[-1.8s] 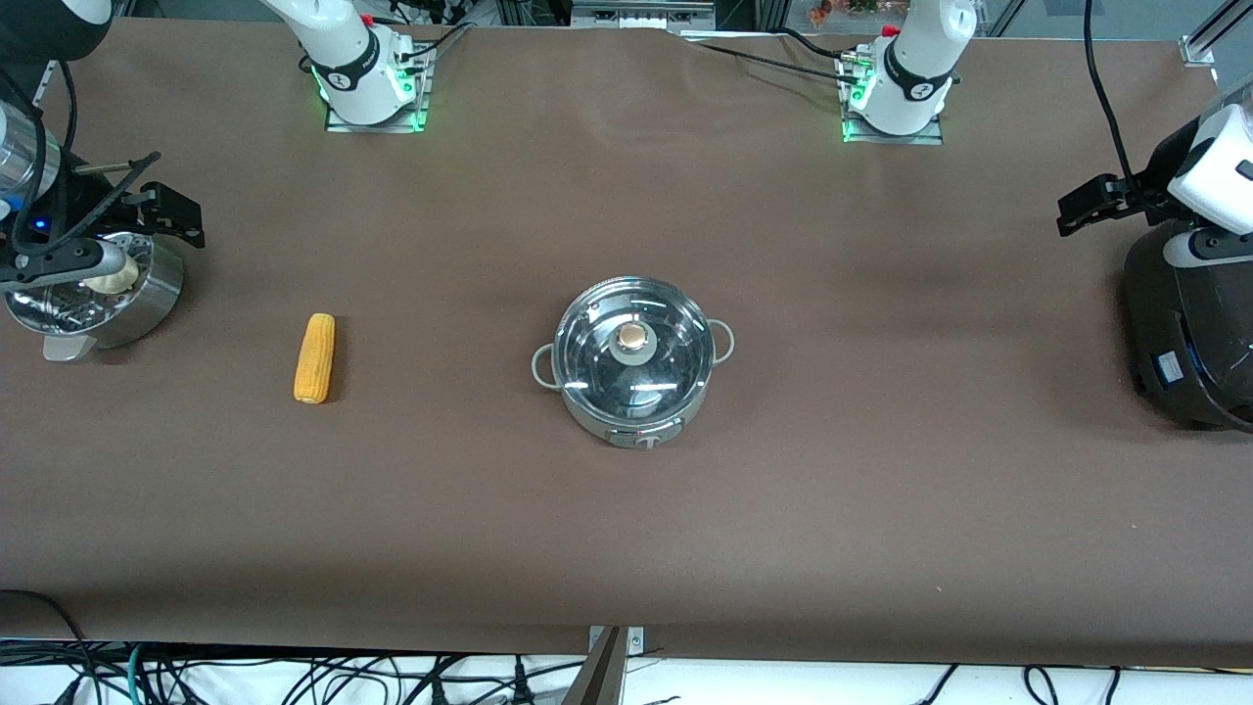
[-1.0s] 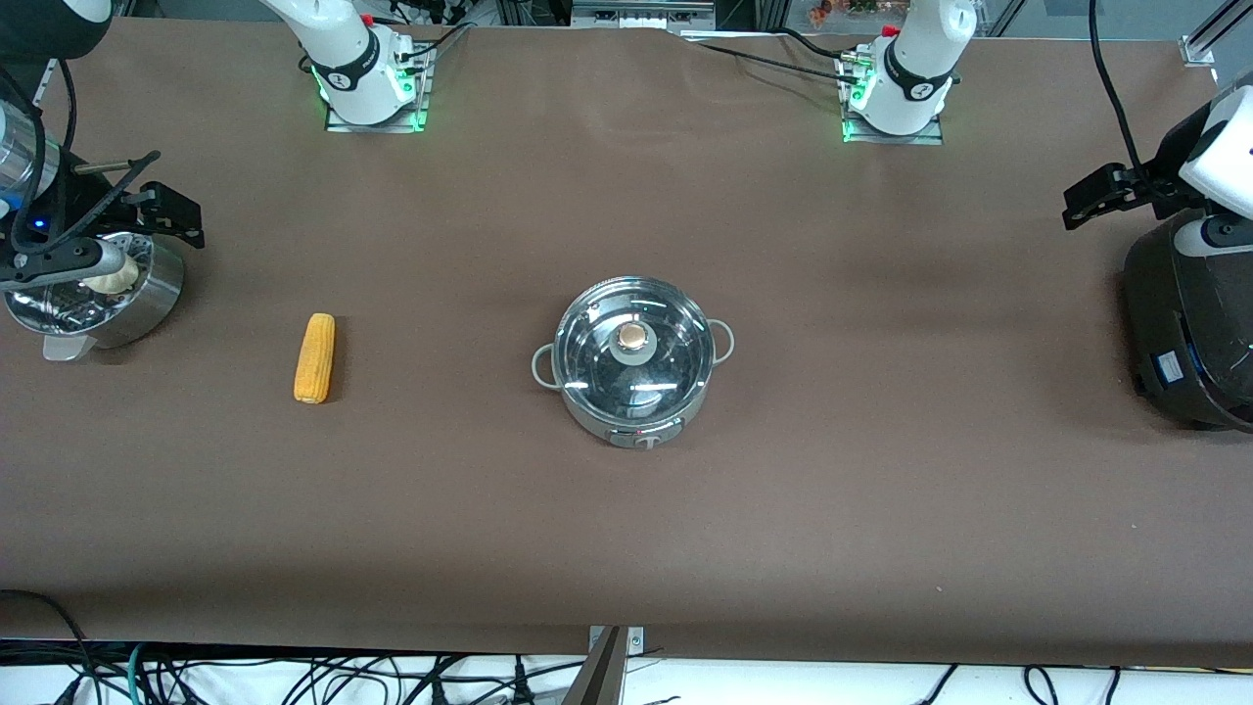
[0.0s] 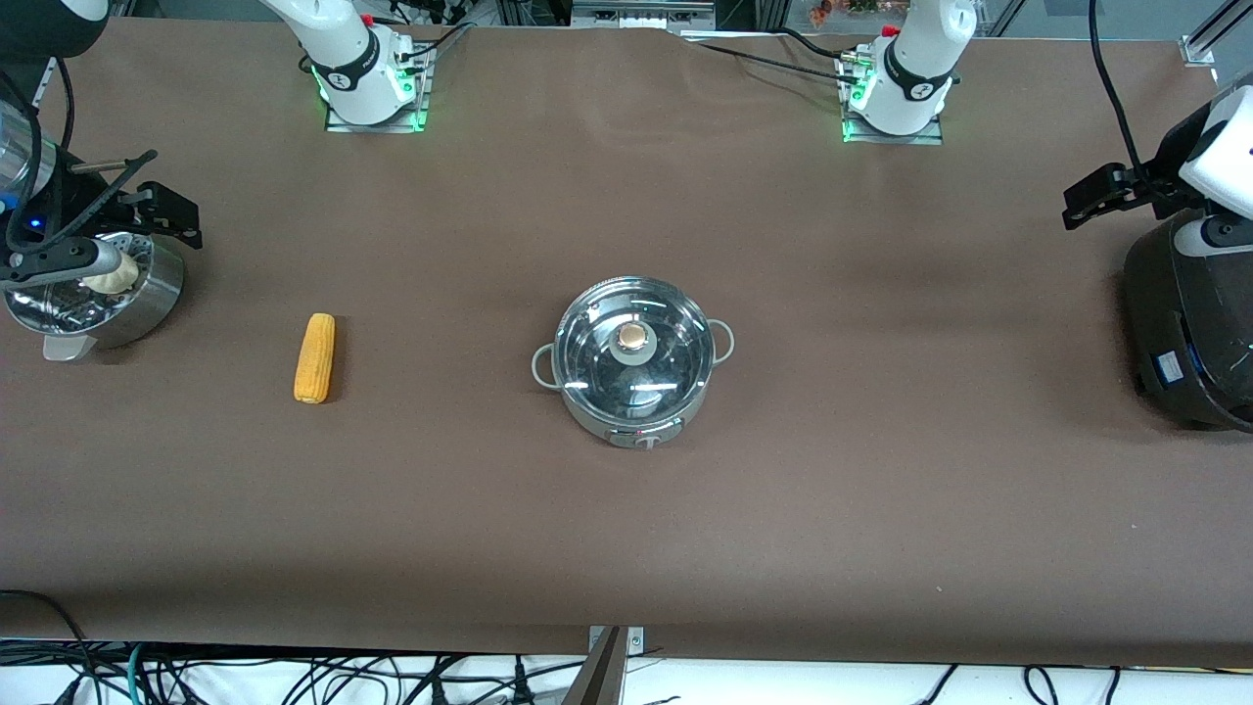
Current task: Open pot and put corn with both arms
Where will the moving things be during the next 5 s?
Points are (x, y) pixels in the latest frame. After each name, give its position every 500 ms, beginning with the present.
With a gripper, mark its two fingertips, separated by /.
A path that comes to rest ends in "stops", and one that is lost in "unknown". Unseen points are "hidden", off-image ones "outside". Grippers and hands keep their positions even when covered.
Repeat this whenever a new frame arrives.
robot's left gripper: (1069, 220)/(1152, 211) (1071, 220)/(1153, 210) (1070, 219)/(1151, 210) (1069, 219)/(1151, 210) (1069, 219)/(1151, 210) (1069, 219)/(1151, 210) (1064, 227)/(1145, 219) (984, 238)/(1057, 237) (812, 268)/(880, 258) (687, 279)/(751, 263) (633, 319)/(691, 300)
robot's right gripper: (113, 255)/(195, 242) (113, 255)/(195, 242) (112, 257)/(194, 245) (111, 258)/(194, 246) (118, 300)/(197, 290) (160, 349)/(232, 339) (228, 365)/(286, 358) (257, 384)/(310, 380) (282, 383)/(332, 380) (293, 373)/(342, 369) (297, 372)/(339, 367)

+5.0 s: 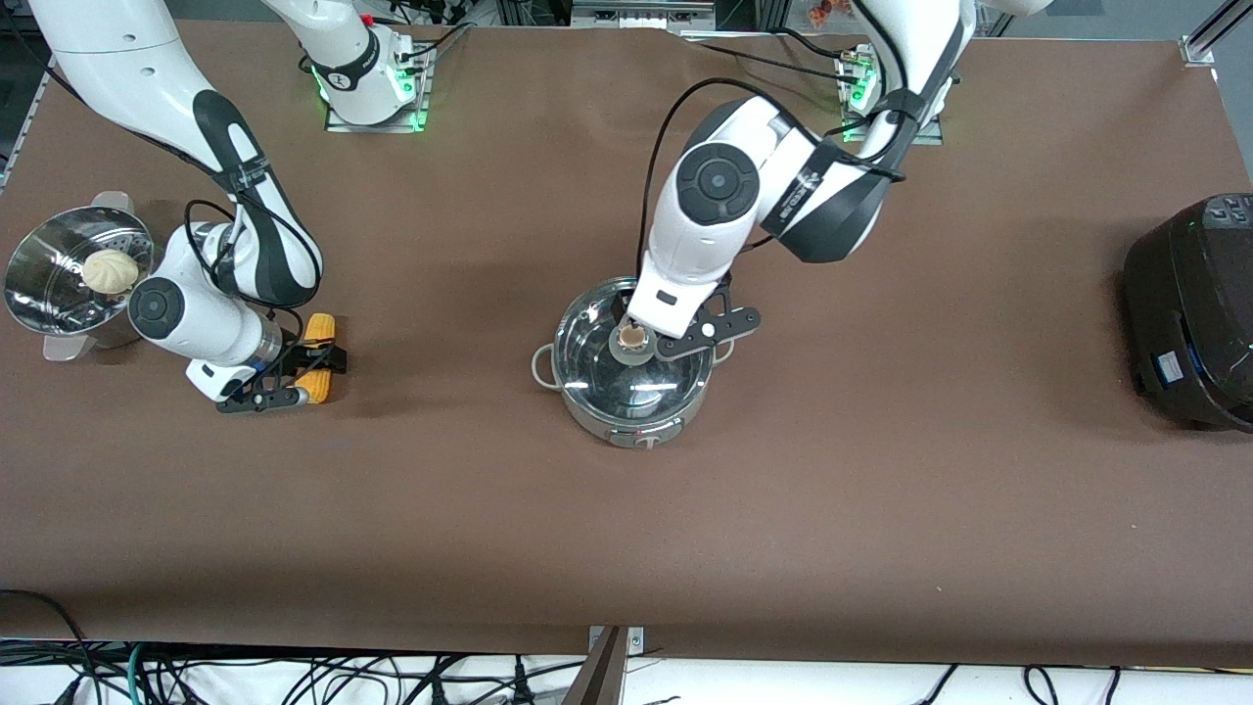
yellow corn cob: (315, 358) (305, 355) (287, 350) (267, 339) (316, 331) (340, 330) (468, 323) (579, 330) (619, 342) (630, 350) (630, 362)
glass pot lid with knob: (632, 349) (632, 349) (632, 349) (632, 349) (637, 344) (671, 323) (807, 331) (917, 339) (933, 344) (913, 350) (912, 351)
robot's left gripper: (634, 317)/(693, 299) (607, 332)/(663, 312) (606, 348)/(659, 328) (613, 346)/(649, 332) (616, 343)/(645, 332) (644, 306)/(675, 293) (799, 329)/(833, 321) (928, 329)/(961, 327) (924, 334)/(952, 333) (907, 342)/(934, 341) (898, 337)/(941, 335)
robot's right gripper: (296, 372)/(340, 367) (306, 373)/(329, 370) (271, 366)/(290, 363) (254, 355)/(276, 352) (306, 352)/(329, 347) (321, 352)/(344, 348) (457, 334)/(479, 331) (581, 350)/(602, 348) (603, 364)/(623, 362) (627, 354)/(644, 352) (605, 360)/(654, 353)

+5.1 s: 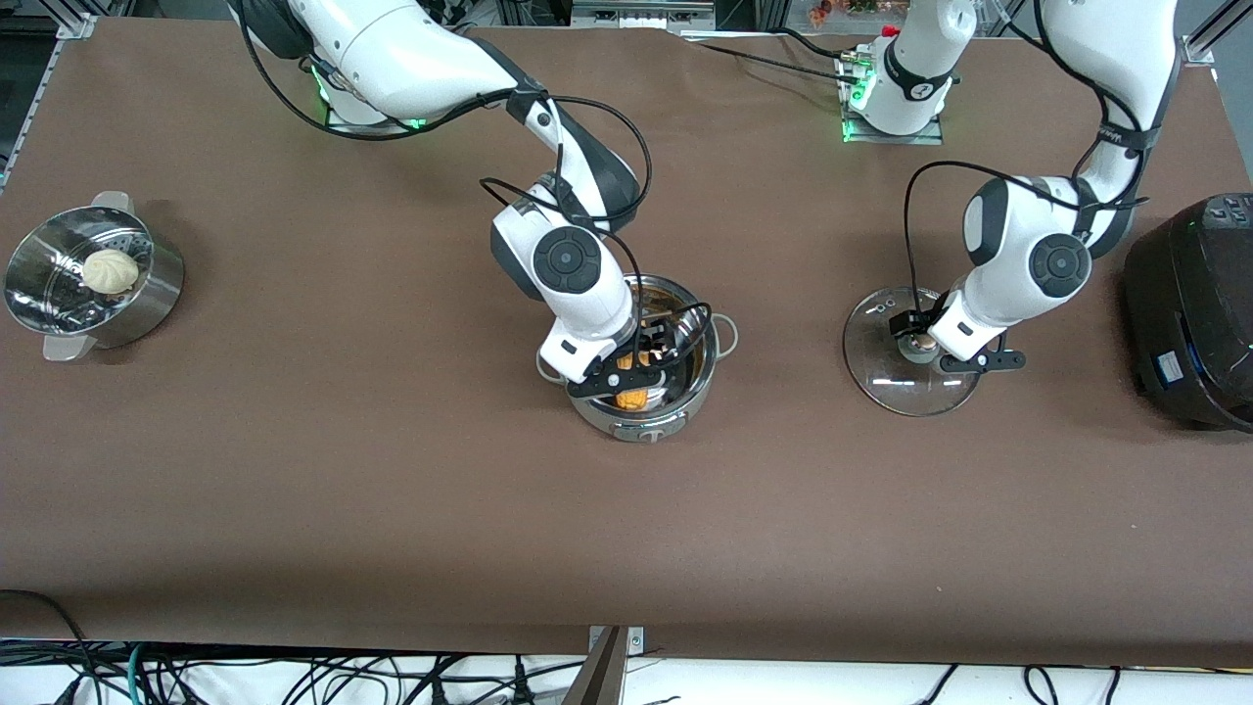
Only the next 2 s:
robot's left gripper: (898, 333)/(947, 330) (941, 308)/(998, 306) (1068, 217)/(1144, 218) (1114, 179)/(1201, 184) (1105, 187)/(1190, 193)
robot's right gripper: (599, 362)/(654, 353) (469, 339)/(535, 329) (222, 327)/(300, 323) (128, 252)/(207, 255) (76, 248)/(153, 247)

